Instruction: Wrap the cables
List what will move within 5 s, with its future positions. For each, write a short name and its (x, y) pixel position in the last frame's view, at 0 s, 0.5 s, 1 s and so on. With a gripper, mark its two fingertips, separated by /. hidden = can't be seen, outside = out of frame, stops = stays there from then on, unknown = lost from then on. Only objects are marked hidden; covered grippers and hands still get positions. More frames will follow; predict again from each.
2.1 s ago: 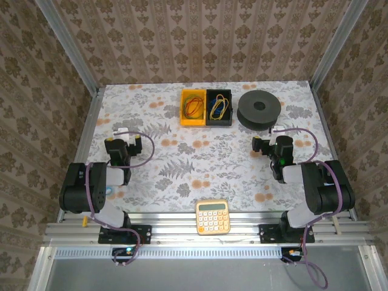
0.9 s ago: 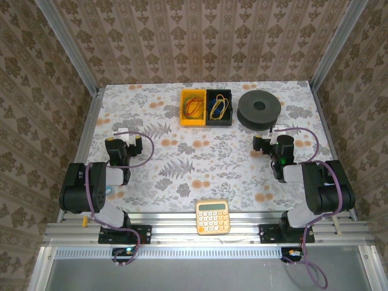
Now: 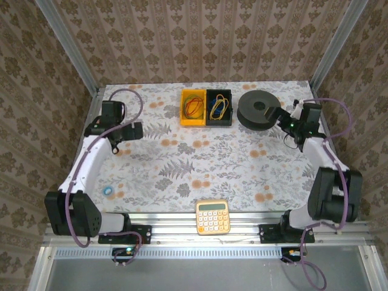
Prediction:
dark grey spool: (259, 110) (259, 110) (259, 110) (265, 111) (272, 112) (243, 134) (206, 149) (198, 153) (202, 155) stops
robot's left gripper: (114, 133)/(137, 131) (125, 144)/(147, 143) (125, 145)/(147, 144) (124, 145)/(147, 144) (124, 144)/(146, 143) (126, 144)/(148, 143) (127, 145)/(149, 144) (128, 145)/(149, 144) (126, 147)/(147, 145) (129, 142)/(150, 142) (129, 140)/(150, 141)
robot's right gripper: (268, 112)/(283, 121) (270, 111)/(278, 123) (270, 108)/(275, 117) (272, 110)/(273, 113) (282, 106)/(283, 107) (255, 128)/(255, 129) (216, 144)/(217, 144) (213, 147)/(214, 148) (219, 152)/(225, 156) (222, 119)/(239, 122) (207, 104)/(222, 108)

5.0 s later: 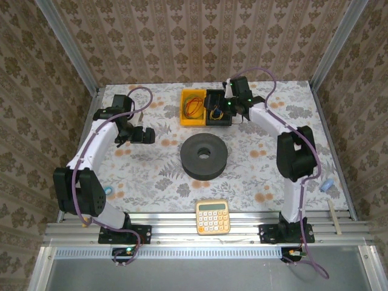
yellow cable: (219, 107) (219, 107) (219, 107) (219, 107) (218, 109) (219, 109) (218, 107) (215, 104) (210, 107) (198, 116) (193, 116)
robot's left gripper: (129, 140)/(151, 141) (130, 141)/(151, 141) (131, 142)/(152, 142) (131, 142)/(152, 143) (131, 142)/(152, 143) (131, 142)/(152, 143) (131, 142)/(152, 143) (133, 142)/(154, 143) (139, 132)/(159, 133) (165, 115)/(176, 116) (175, 117)/(182, 118)
robot's right gripper: (206, 103)/(221, 108) (207, 99)/(218, 102) (210, 97)/(219, 100) (211, 99)/(219, 102) (213, 101)/(216, 102) (213, 101)/(215, 102) (214, 101)/(214, 101) (214, 89)/(214, 89) (209, 97)/(210, 97) (198, 113)/(198, 113) (193, 112)/(193, 112)

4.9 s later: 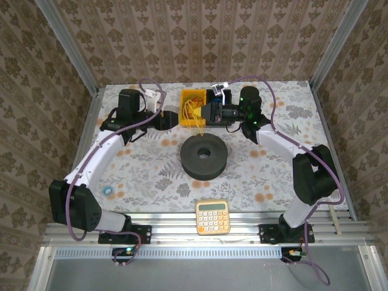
yellow cable: (193, 116) (191, 117) (189, 116) (188, 118) (187, 119) (172, 115) (153, 115) (165, 119) (170, 126) (169, 124) (177, 119)
robot's left gripper: (174, 117)/(181, 118) (177, 117)/(183, 118) (178, 117)/(183, 119) (179, 117)/(183, 118) (181, 118)/(181, 118) (159, 112)/(159, 112) (139, 113)/(139, 113) (152, 114)/(152, 114) (163, 119)/(163, 119) (161, 116)/(161, 116) (160, 116)/(160, 116)
robot's right gripper: (194, 112)/(194, 112) (190, 113)/(191, 113) (189, 111)/(189, 111) (185, 114)/(185, 114) (185, 116)/(185, 116) (219, 103)/(219, 103) (235, 108)/(235, 108) (196, 115)/(203, 112) (182, 117)/(190, 116) (182, 124)/(186, 124) (183, 125)/(185, 125)

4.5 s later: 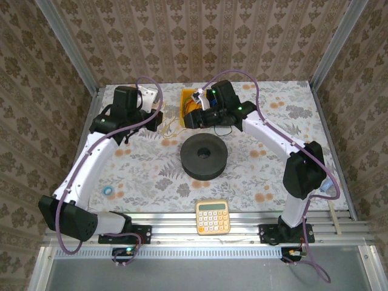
yellow cable: (169, 124) (177, 119) (184, 114) (191, 110) (195, 111) (199, 111) (199, 110) (197, 107) (196, 105) (193, 121) (193, 122)
robot's left gripper: (161, 116)/(161, 116) (160, 116)/(160, 116) (154, 114)/(154, 114) (130, 114)/(131, 114) (108, 118)/(109, 118) (78, 116)/(78, 116) (74, 115)/(74, 114) (65, 111)/(65, 111) (57, 109)/(57, 109) (82, 89)/(82, 89) (89, 86)/(89, 86)
robot's right gripper: (182, 124)/(186, 124) (183, 125)/(185, 125) (198, 127)/(199, 127) (249, 113)/(250, 113) (295, 107)/(296, 108) (310, 110)/(310, 110) (311, 111)/(311, 111) (315, 104)/(315, 104) (318, 102)/(318, 103) (283, 95)/(283, 95) (266, 108)/(266, 111)

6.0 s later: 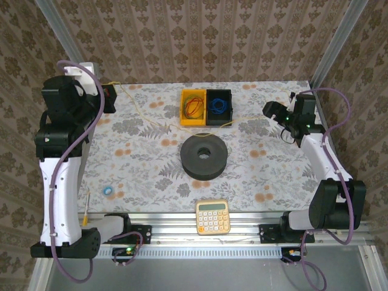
yellow cable: (193, 122) (193, 119) (193, 122) (192, 125) (189, 127) (189, 127) (189, 128) (189, 126) (190, 115) (184, 110) (178, 108)
robot's left gripper: (112, 87)/(113, 87) (112, 87)/(113, 87) (112, 87)/(113, 87) (110, 87)/(111, 87) (107, 86)/(108, 86) (107, 86)/(108, 86) (107, 86)/(108, 86) (107, 85)/(107, 85) (93, 90)/(94, 90) (60, 101)/(61, 101) (53, 105)/(53, 105)
robot's right gripper: (267, 107)/(283, 116) (265, 102)/(279, 111) (265, 103)/(281, 113) (274, 118)/(295, 125) (275, 121)/(296, 127) (272, 125)/(290, 130) (273, 126)/(288, 129) (278, 128)/(282, 129) (289, 119)/(290, 119) (300, 119)/(300, 119) (299, 117)/(299, 117)

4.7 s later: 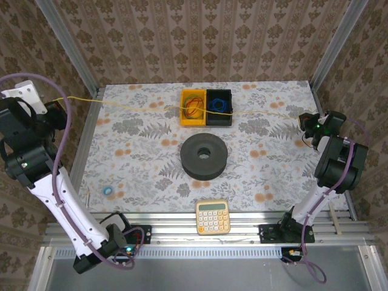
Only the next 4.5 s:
yellow cable: (181, 109) (176, 108) (179, 111) (183, 117) (182, 115) (186, 124) (191, 123) (195, 123) (197, 122) (198, 120)
robot's left gripper: (54, 105)/(55, 104) (49, 106)/(50, 105) (68, 89)/(69, 89) (94, 93)/(94, 92) (100, 92)/(101, 92) (103, 91)/(103, 91) (102, 92)/(103, 92) (103, 92)/(103, 92) (104, 93)/(104, 93) (97, 98)/(110, 98)
robot's right gripper: (300, 116)/(300, 116) (297, 116)/(297, 117) (284, 106)/(284, 106) (264, 96)/(265, 97) (245, 93)/(251, 100) (204, 86)/(215, 88) (151, 103)/(160, 91) (130, 122)/(137, 109) (129, 110)/(133, 105) (130, 105)/(130, 105)

